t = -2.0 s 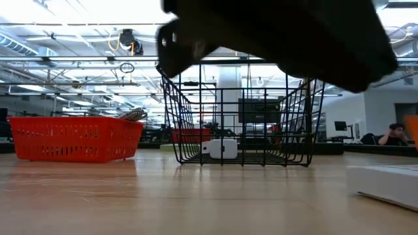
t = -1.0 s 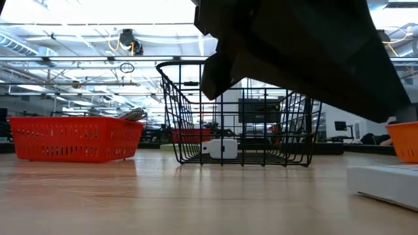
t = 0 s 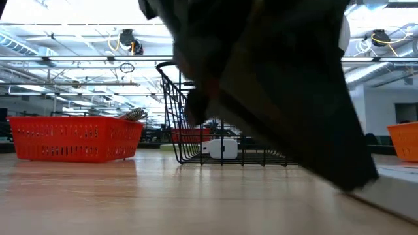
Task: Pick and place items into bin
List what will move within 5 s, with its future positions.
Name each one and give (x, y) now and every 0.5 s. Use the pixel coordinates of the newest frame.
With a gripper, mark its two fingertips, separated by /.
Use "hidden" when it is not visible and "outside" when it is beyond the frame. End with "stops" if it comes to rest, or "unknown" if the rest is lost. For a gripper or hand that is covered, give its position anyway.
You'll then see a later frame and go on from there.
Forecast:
white cardboard box: (405, 191) hidden (392, 196) hidden hidden hidden hidden hidden hidden (415, 176) (416, 177)
left gripper: (349, 189)/(374, 177) (397, 223)/(417, 213) (415, 234)/(417, 230) (417, 234)/(417, 233) (417, 213)/(417, 211) (417, 125)/(417, 114) (417, 123)/(417, 107) (417, 98)/(417, 80) (417, 100)/(417, 84) (417, 114)/(417, 98) (417, 144)/(417, 134)

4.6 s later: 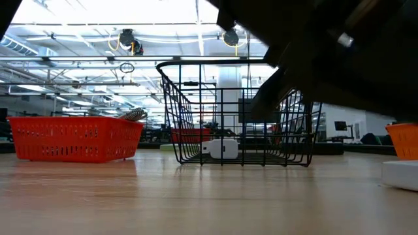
white cardboard box: (415, 176) (416, 178) (415, 179) (410, 177) (410, 171) (413, 144) (415, 119) (414, 119) (415, 117) (416, 114) (416, 107)
left gripper: (417, 125)/(417, 111) (417, 149)/(417, 139) (412, 168)/(416, 161) (389, 167)/(404, 160) (379, 169)/(393, 161) (387, 179)/(401, 171) (400, 183)/(414, 175) (411, 171)/(417, 163) (417, 166)/(417, 156) (417, 158)/(417, 146) (417, 144)/(417, 129)

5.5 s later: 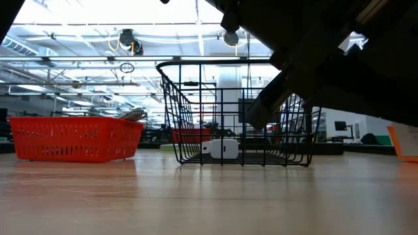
white cardboard box: (417, 101) (417, 102) (417, 103) (417, 103) (416, 106) (412, 113) (411, 119) (412, 122) stops
left gripper: (417, 129)/(417, 111) (417, 129)/(417, 111) (417, 128)/(417, 111) (417, 125)/(417, 109) (417, 121)/(417, 103) (417, 112)/(417, 90) (417, 106)/(417, 79) (417, 103)/(417, 72) (417, 100)/(417, 65) (417, 95)/(417, 52) (417, 90)/(417, 49)

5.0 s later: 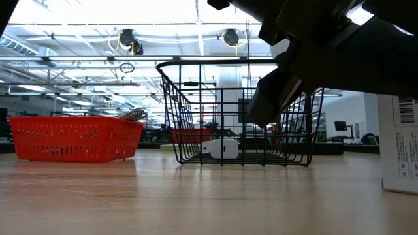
left gripper: (417, 90)/(417, 49) (417, 101)/(417, 59) outside outside outside outside outside outside outside outside outside
right gripper: outside outside outside outside (391, 14)/(417, 16) (386, 27)/(417, 22) (387, 31)/(417, 23) (395, 23)/(417, 16) (388, 14)/(417, 8) (389, 14)/(417, 9) (389, 33)/(417, 31)

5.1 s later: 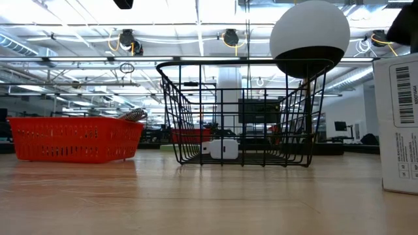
white cardboard box: (413, 125) (415, 122) (409, 85) (409, 68) hidden hidden hidden hidden hidden hidden hidden
left gripper: outside outside outside outside outside outside outside outside outside (176, 38)/(170, 37) (170, 67)/(165, 65)
right gripper: (389, 38)/(417, 36) (398, 65)/(417, 63) (412, 48)/(417, 45) outside outside outside outside outside outside (244, 0)/(250, 0) (244, 5)/(248, 1)

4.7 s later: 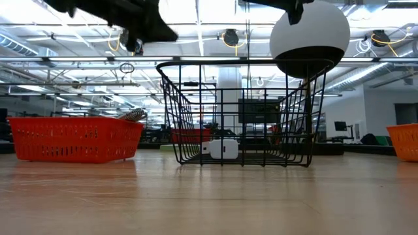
flat light green box: (178, 148) (178, 148) (178, 148) (178, 148) (178, 148) (174, 148) (156, 148) hidden hidden hidden hidden
left gripper: (176, 38)/(170, 37) (173, 77)/(168, 75) (179, 107)/(173, 105) (174, 133)/(169, 131) (168, 141)/(164, 139) (171, 144)/(167, 143) (146, 144)/(142, 143) (119, 144)/(116, 143) (92, 144)/(89, 143) (85, 140)/(81, 138) (107, 132)/(103, 131)
right gripper: (244, 0)/(250, 0) (245, 8)/(248, 4) (247, 18)/(250, 14) (248, 25)/(252, 22) (248, 25)/(252, 23) (247, 26)/(251, 23) (249, 26)/(252, 23) (252, 19)/(255, 16) (255, 12)/(259, 8) (253, 3)/(257, 0) (251, 0)/(256, 0)

